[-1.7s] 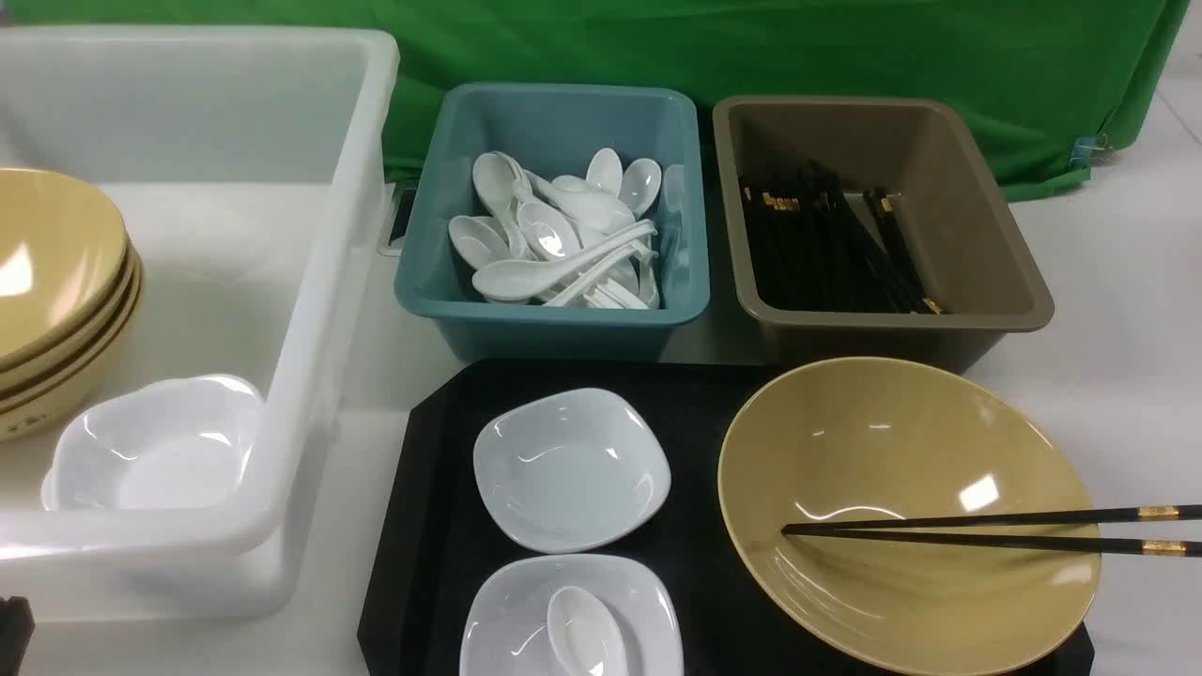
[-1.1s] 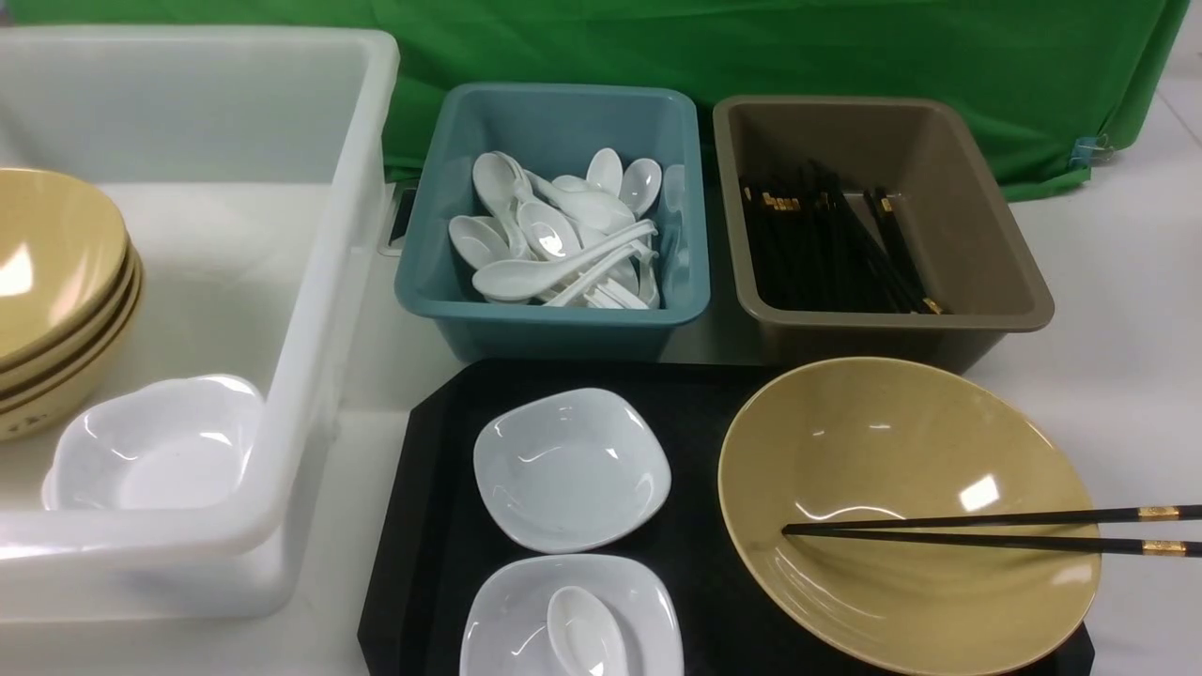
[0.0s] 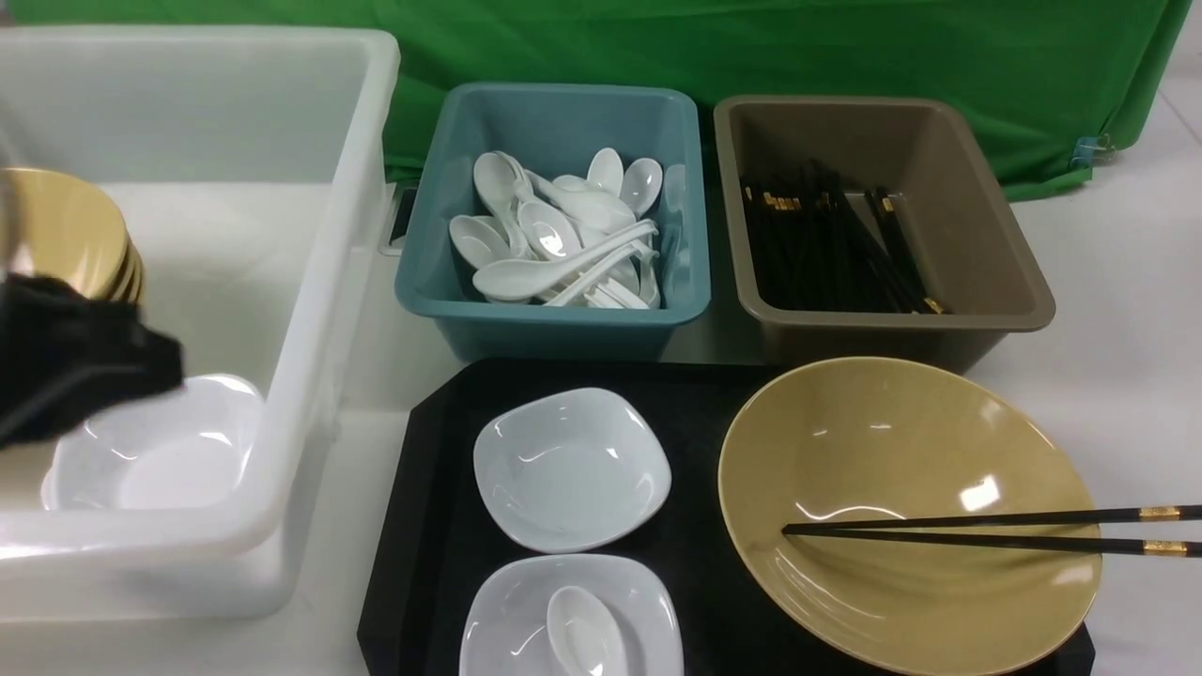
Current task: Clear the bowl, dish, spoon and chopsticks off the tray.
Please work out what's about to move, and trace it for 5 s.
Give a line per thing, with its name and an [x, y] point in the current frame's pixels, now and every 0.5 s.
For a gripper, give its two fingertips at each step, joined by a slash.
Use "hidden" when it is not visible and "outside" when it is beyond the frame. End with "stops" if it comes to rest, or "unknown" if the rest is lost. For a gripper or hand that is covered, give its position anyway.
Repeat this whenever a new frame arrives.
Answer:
pair of black chopsticks: [1005, 531] [1005, 531] [1006, 535] [1007, 541] [1000, 506] [958, 306] [918, 277] [878, 248] [868, 240] stops
robot's left gripper: [159, 370]/[165, 369] [332, 486]/[332, 486] [588, 474]/[589, 474] [635, 459]/[636, 460] [636, 443]/[637, 443] [633, 216]/[634, 217] [602, 80]/[602, 80] [632, 404]/[632, 404] [572, 642]/[626, 652] outside outside
robot's right gripper: outside [1064, 509]/[1065, 508] [925, 549]/[952, 491] [922, 573]/[935, 531] [931, 551]/[935, 540] [869, 293]/[878, 284] [856, 70]/[867, 66] [821, 154]/[858, 142] [973, 137]/[975, 136] [1101, 100]/[1102, 99] [1109, 87]/[1110, 86]

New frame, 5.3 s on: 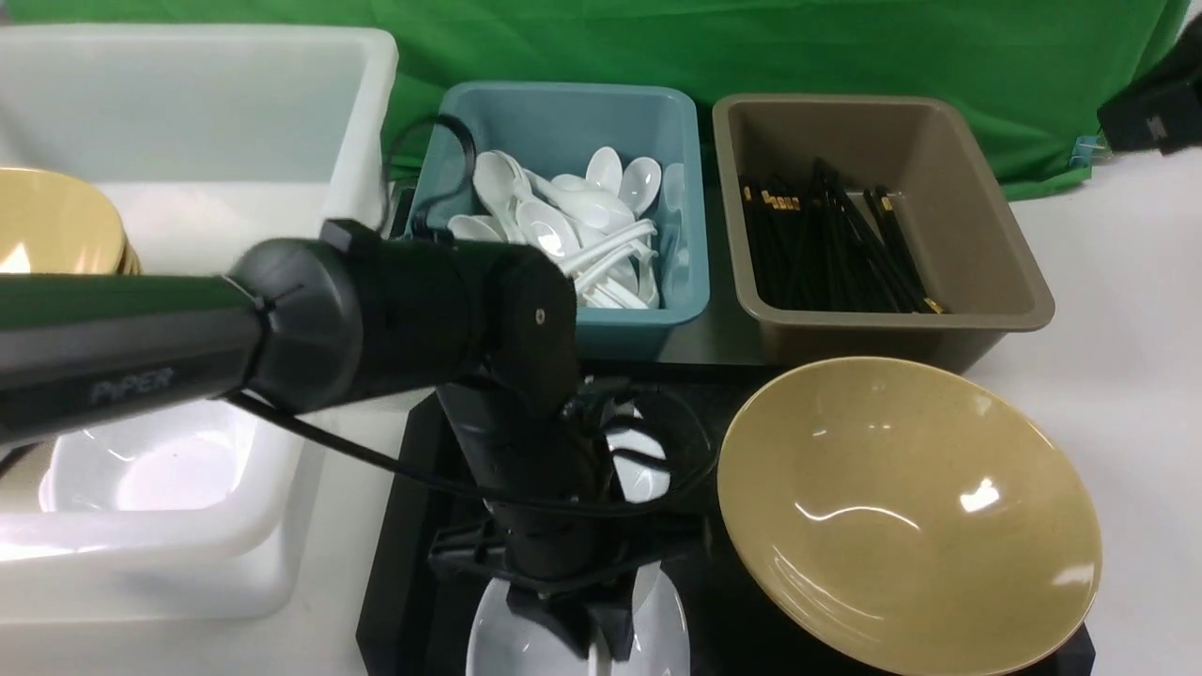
white soup spoon: [599, 650] [579, 364] [535, 79] [532, 202] [547, 229] [547, 229] hidden [547, 229] stops
large tan bowl: [909, 515] [909, 515] [909, 515] [909, 515] [909, 515] [909, 515] [909, 515] [909, 515] [898, 508] [766, 409] [270, 83]
robot's left gripper: [594, 638]/[617, 639] [578, 302]/[593, 301] [532, 5]/[545, 3] [496, 153]/[558, 151] [614, 308]/[619, 310] [697, 362]/[761, 387] [645, 355]/[667, 360] [678, 424]/[740, 434] [710, 476]/[771, 485] [705, 352]/[708, 352] outside
robot's right gripper: [1113, 131]/[1115, 130] [1000, 279]/[1001, 278] [849, 31]/[850, 30] [863, 65]/[865, 64] [1166, 186]/[1167, 185] outside [1154, 435]/[1156, 433] [1132, 406]/[1136, 404] [1131, 396]/[1135, 394] [1126, 379]/[1130, 376] [811, 110]/[812, 109]

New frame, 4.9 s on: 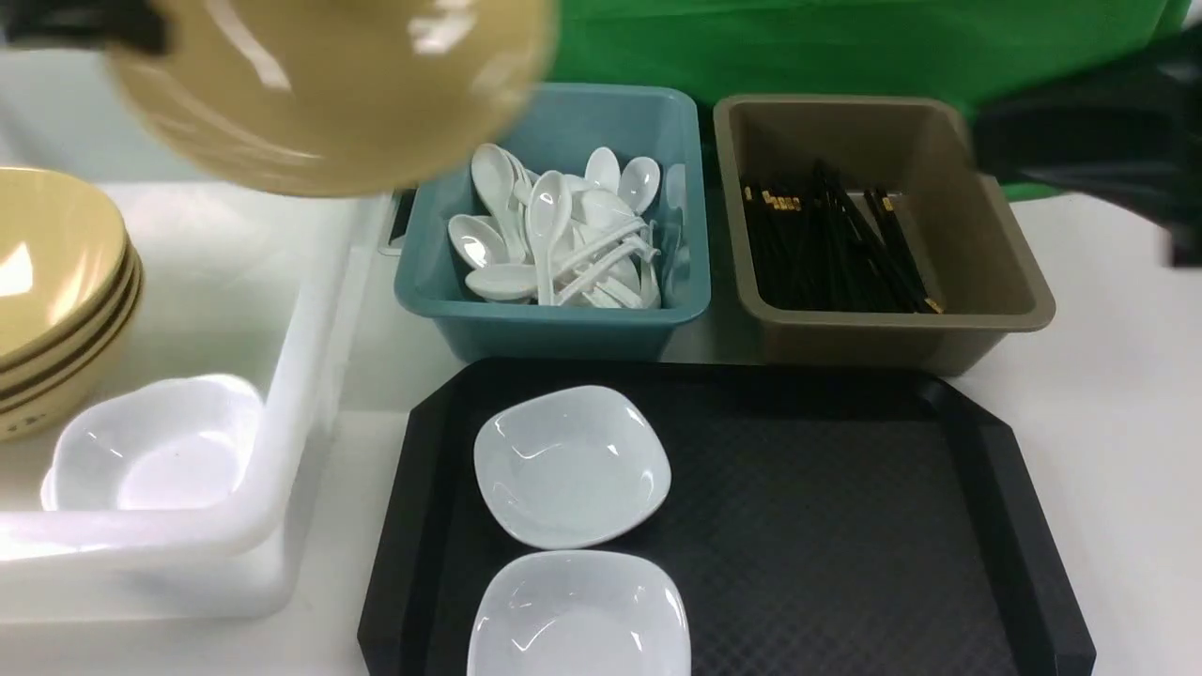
large tan bowl: [331, 60] [26, 175] [15, 242] stops
small white dish: [579, 629] [579, 629] [579, 629] [579, 629] [579, 629] [583, 630] [604, 634] [619, 554] [303, 290] [136, 370] [138, 434]
robot's left gripper: [166, 43]/[170, 42] outside outside [256, 101]/[260, 100] [518, 569]/[572, 599] [483, 556]/[556, 599] [507, 597]/[558, 624] [558, 542]/[562, 544] [192, 249]/[196, 247] [41, 413]/[45, 410] outside/[38, 431]
robot's right gripper: [969, 145]/[971, 144] [383, 88]/[384, 86] [538, 79]/[540, 77] [1053, 145]/[1055, 144] [1021, 240]/[1023, 238] [932, 431]/[933, 428] [919, 410]/[920, 407] [955, 356]/[956, 353] [763, 200]/[764, 196] [443, 191]/[445, 187] [409, 242]/[412, 236]

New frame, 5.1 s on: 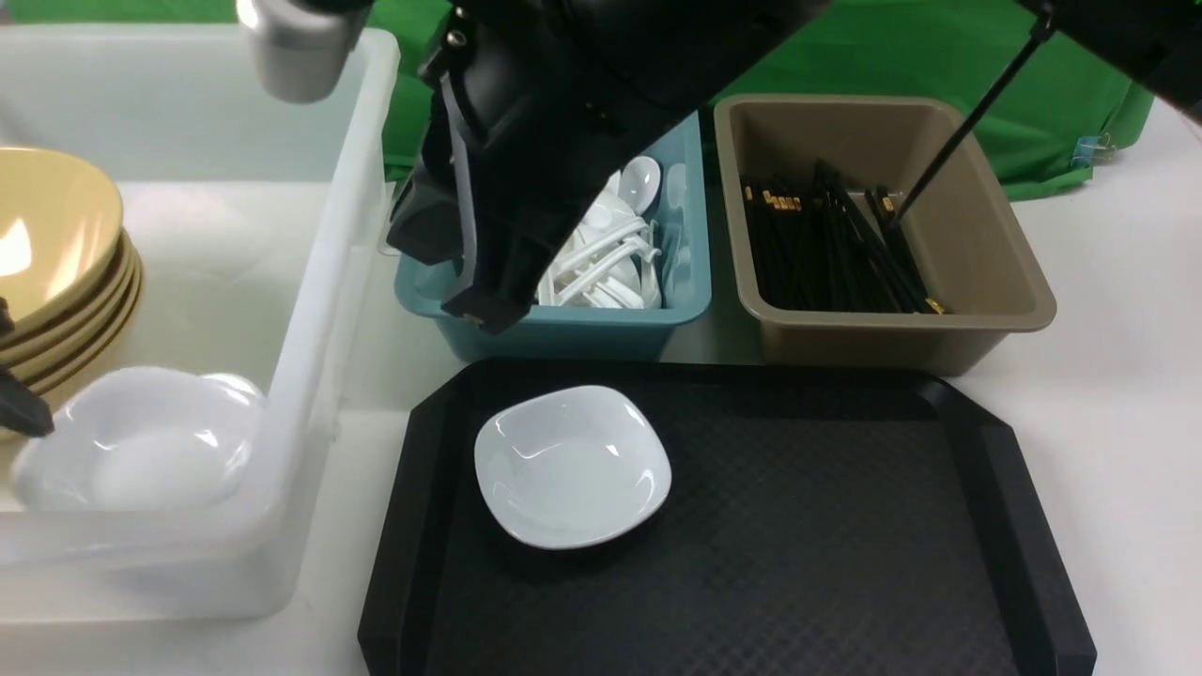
small white dish: [571, 468] [571, 468] [571, 468] [575, 468] [590, 453] [515, 367] [131, 317] [147, 434] stops
robot's left gripper: outside/[33, 422] [214, 332]/[240, 326] [509, 411]/[560, 426] [490, 395]/[562, 418] [537, 440]/[557, 444] [449, 264]/[453, 264] [34, 335]/[38, 332] [40, 441]/[93, 413] [61, 315]/[91, 314] outside [47, 448]/[49, 448]
robot's right gripper: [409, 242]/[412, 235] [642, 143]/[647, 135] [974, 198]/[980, 192] [980, 162]/[985, 157] [971, 147]/[977, 141] [794, 126]/[799, 118] [311, 175]/[315, 166] [280, 227]/[284, 218] outside outside outside

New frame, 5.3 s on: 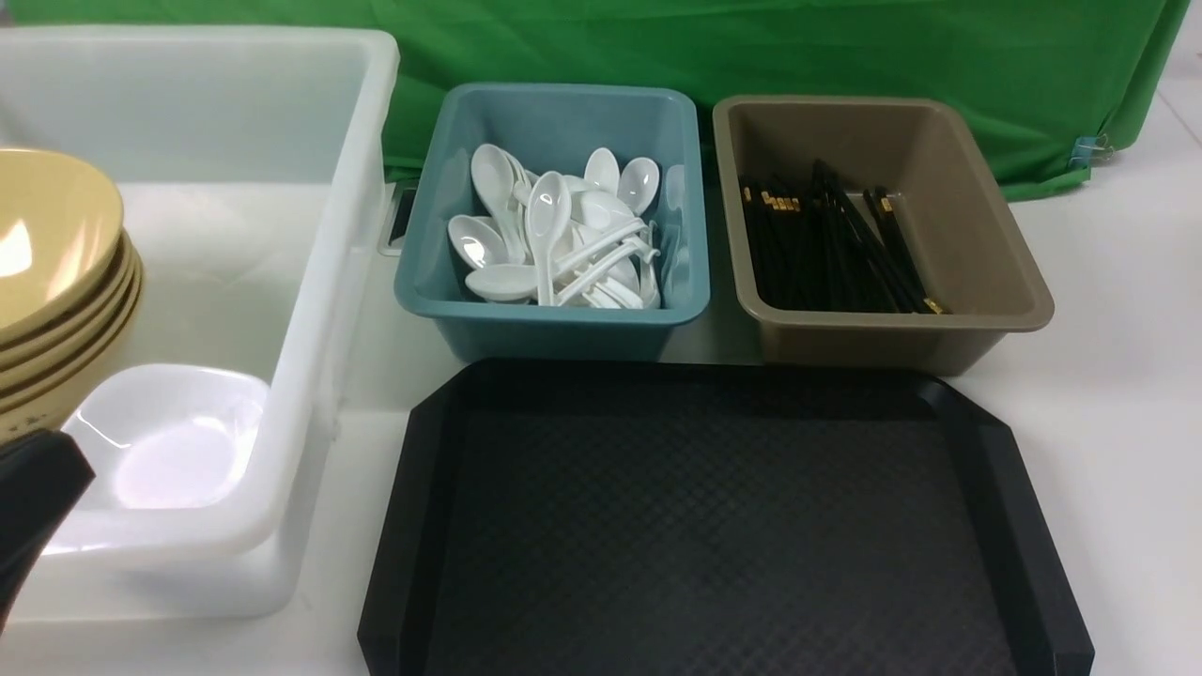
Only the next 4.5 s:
robot's left gripper: [45, 444]/[47, 445] [26, 443]/[29, 444] [17, 596]/[20, 596] [19, 609]/[22, 610] stops

